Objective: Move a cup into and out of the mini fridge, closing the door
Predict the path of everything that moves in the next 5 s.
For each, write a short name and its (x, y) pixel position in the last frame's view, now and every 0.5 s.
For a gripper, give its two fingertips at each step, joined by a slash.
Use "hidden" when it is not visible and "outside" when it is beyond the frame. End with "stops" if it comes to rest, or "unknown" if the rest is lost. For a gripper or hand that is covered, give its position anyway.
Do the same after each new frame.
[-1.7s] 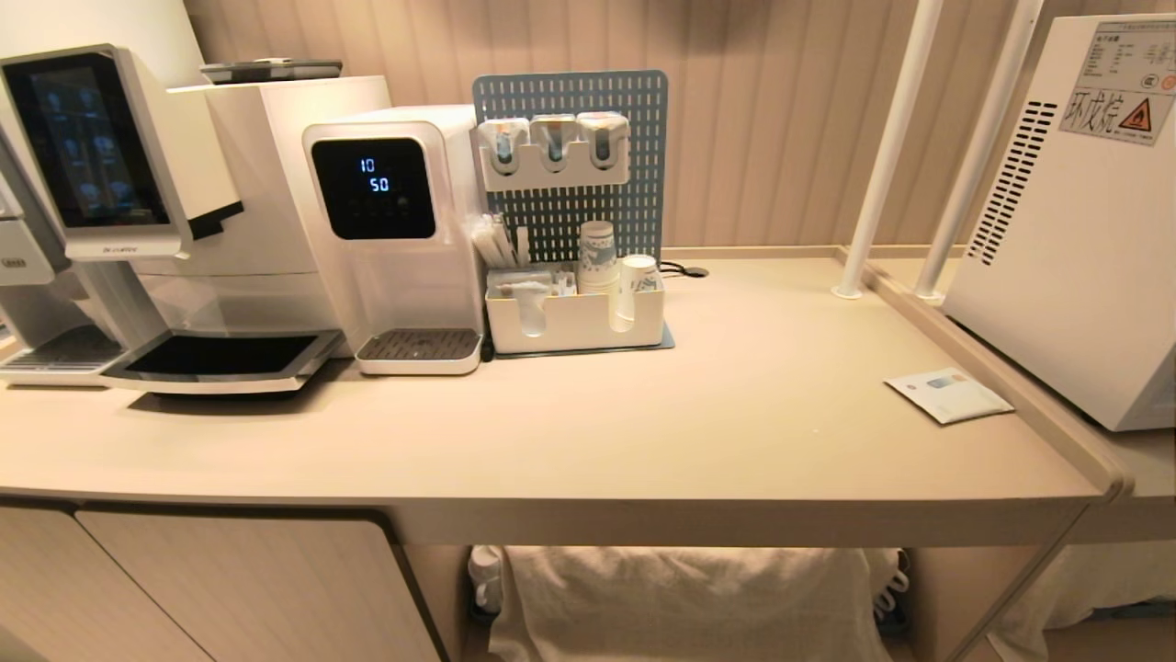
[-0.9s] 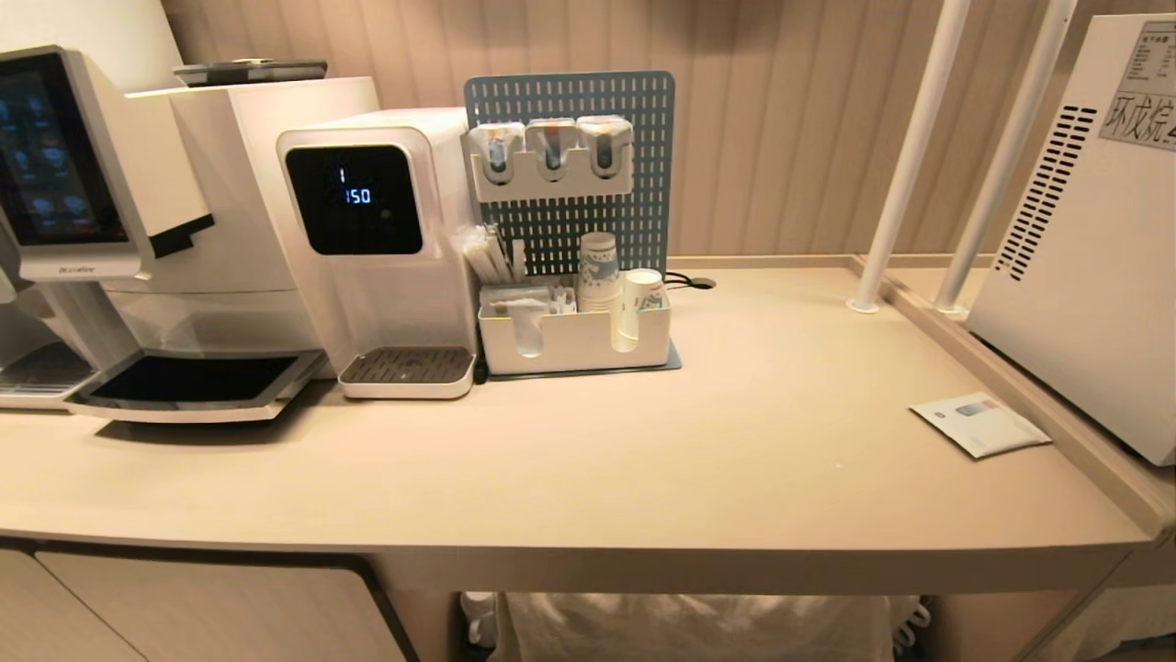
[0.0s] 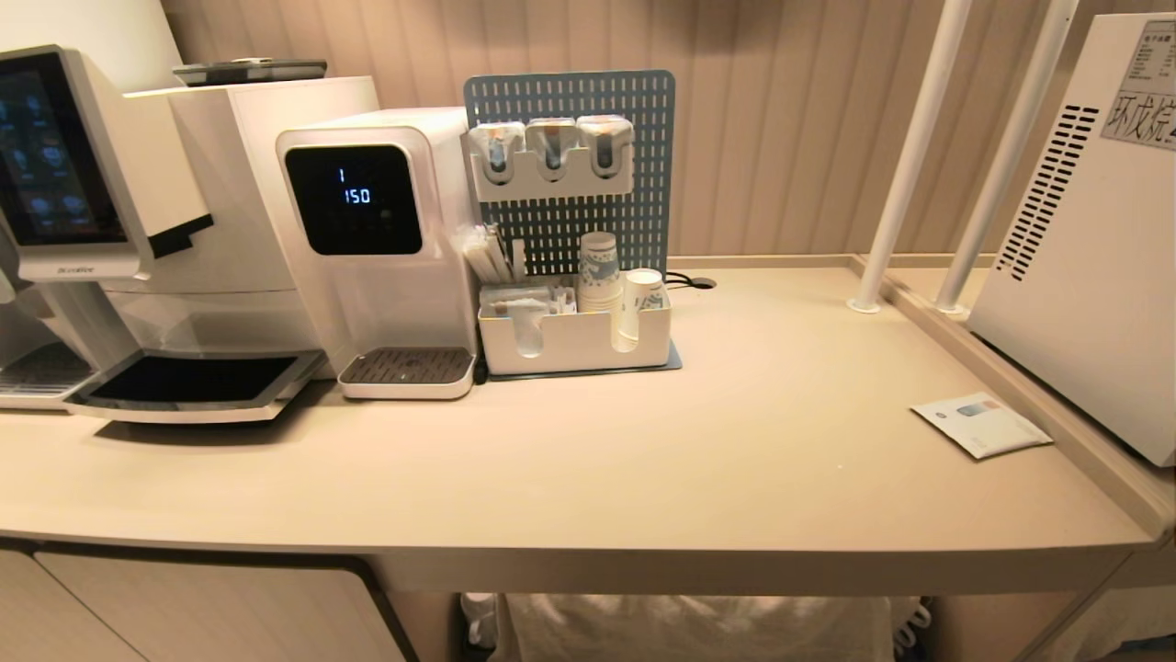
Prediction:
small white yogurt cup: hidden hidden (1165, 428) (1023, 445) (923, 422) (862, 395) (834, 398) (809, 404) stops
robot's right gripper: outside outside (1154, 438)/(1170, 442) (985, 495)/(1003, 494) (892, 440)/(908, 440) (843, 407)/(857, 407) (816, 409)/(829, 410) (797, 422)/(810, 422) (790, 427)/(823, 425) (781, 420)/(843, 417) (800, 422)/(876, 417)

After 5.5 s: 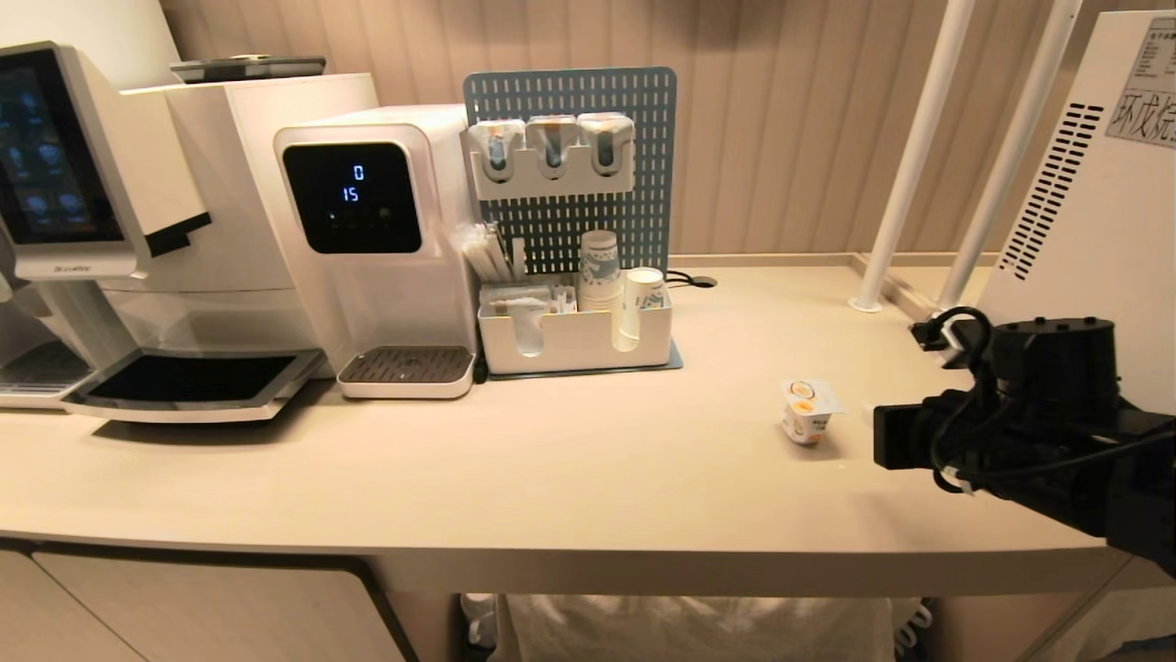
small white yogurt cup: (807, 410) (807, 410) (807, 410) (807, 410) (807, 410) (807, 410) (807, 410) (806, 410) (805, 407) (803, 405) (782, 376)
robot's right gripper: (873, 421)/(888, 419) (1000, 480)/(1003, 480) outside outside outside outside outside stops

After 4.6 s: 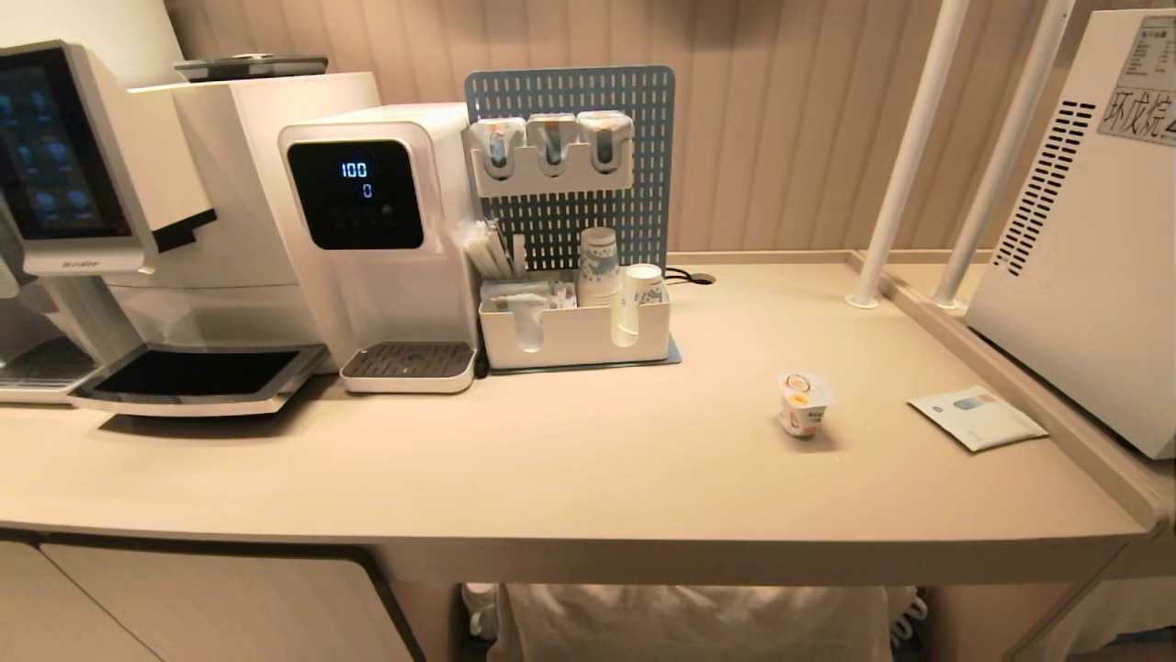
small white yogurt cup: (803, 405) (777, 368) (763, 368) (696, 370) (627, 372) (558, 375) (487, 377) (421, 378) (407, 373) (421, 345) (433, 326)
mini fridge door with glass window: hidden hidden hidden hidden hidden (1160, 398) (1135, 378) (1113, 339) (1100, 301) (1079, 258) (1064, 236)

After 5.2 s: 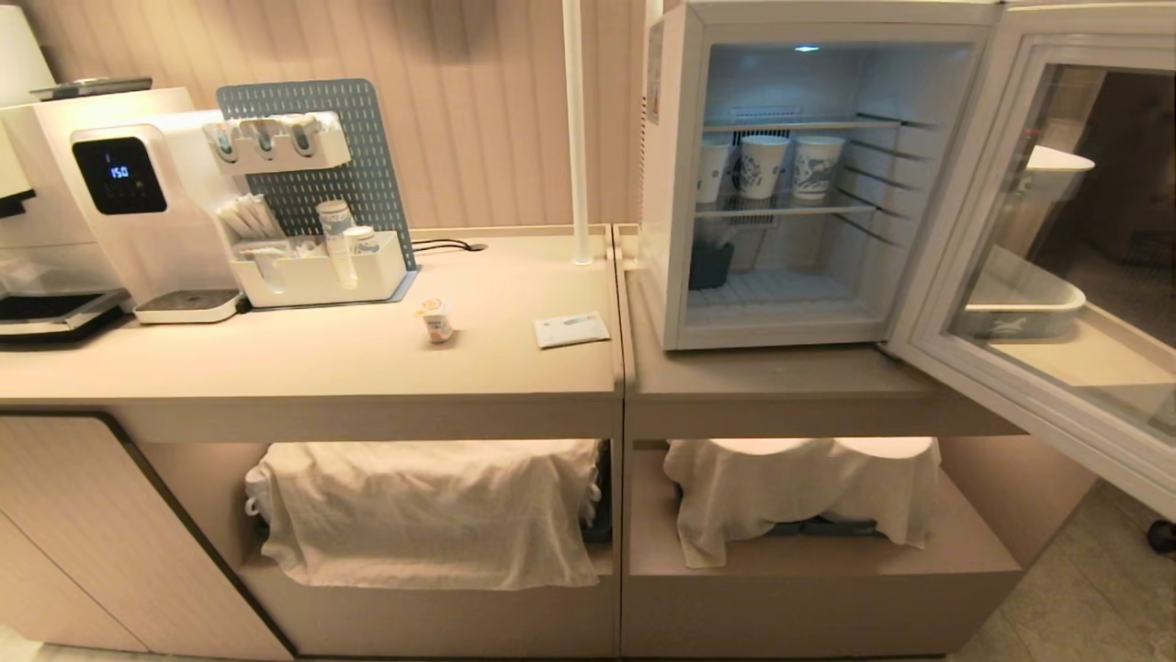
small white yogurt cup: (435, 322) (432, 322) (402, 322) (348, 322) (311, 324) stops
mini fridge door with glass window: (1060, 232) (1059, 232) (1041, 232) (1002, 234) (967, 237) stops

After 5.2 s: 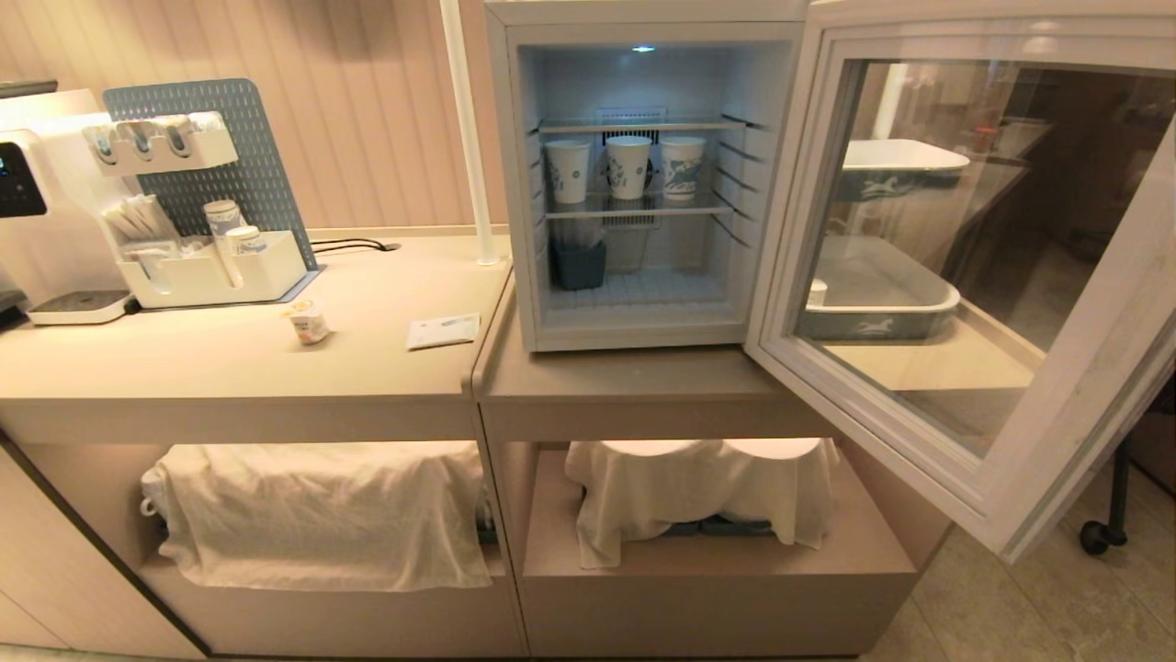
mini fridge door with glass window: (963, 237) (962, 237) (954, 239) (927, 242) (901, 244) (869, 246) (763, 241) (723, 231) (687, 215) (665, 203) (661, 198)
robot's right gripper: outside outside (1141, 340)/(1144, 342) (1078, 321)/(1080, 323) (994, 286)/(996, 288) (916, 258)/(917, 261) (839, 221)/(839, 225) (744, 191)/(745, 194) (671, 180)/(672, 183) (628, 195)/(629, 197) (610, 219)/(611, 220)

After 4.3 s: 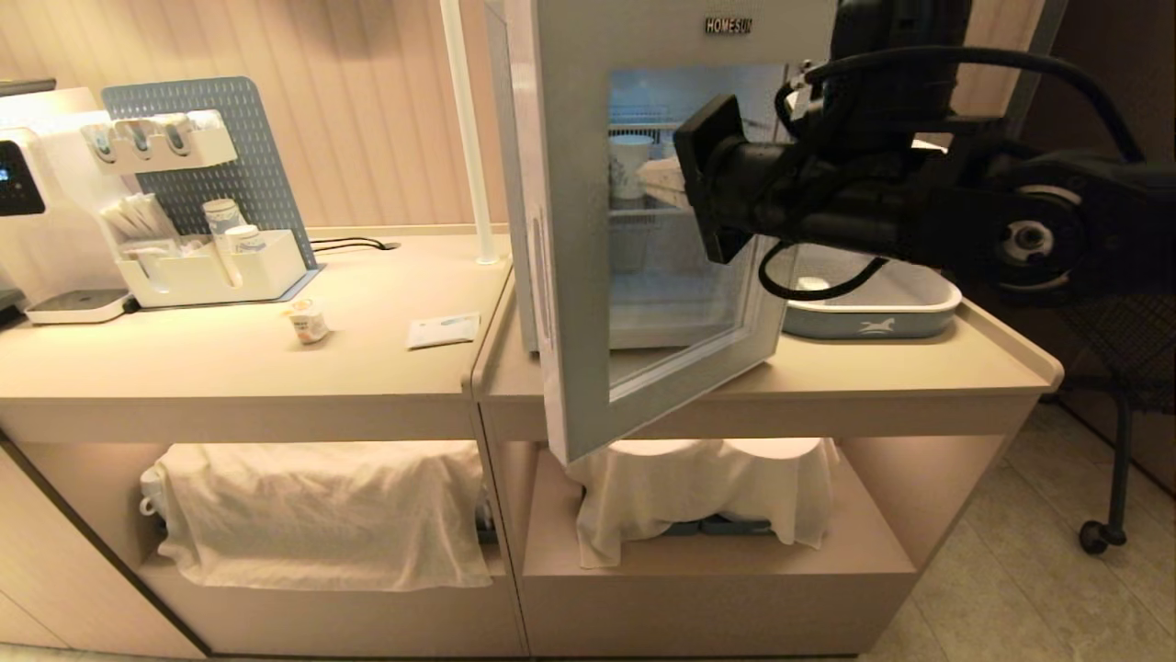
mini fridge door with glass window: (667, 206) (663, 200) (659, 195) (656, 189) stops
robot's right gripper: (645, 188)/(646, 191) (613, 204)/(614, 205) (618, 230)/(620, 231) (662, 245)/(664, 246) (665, 256)/(666, 256) (686, 299)/(688, 299) (800, 361)/(803, 361) (993, 457)/(996, 456) (1150, 605)/(1154, 604) outside outside

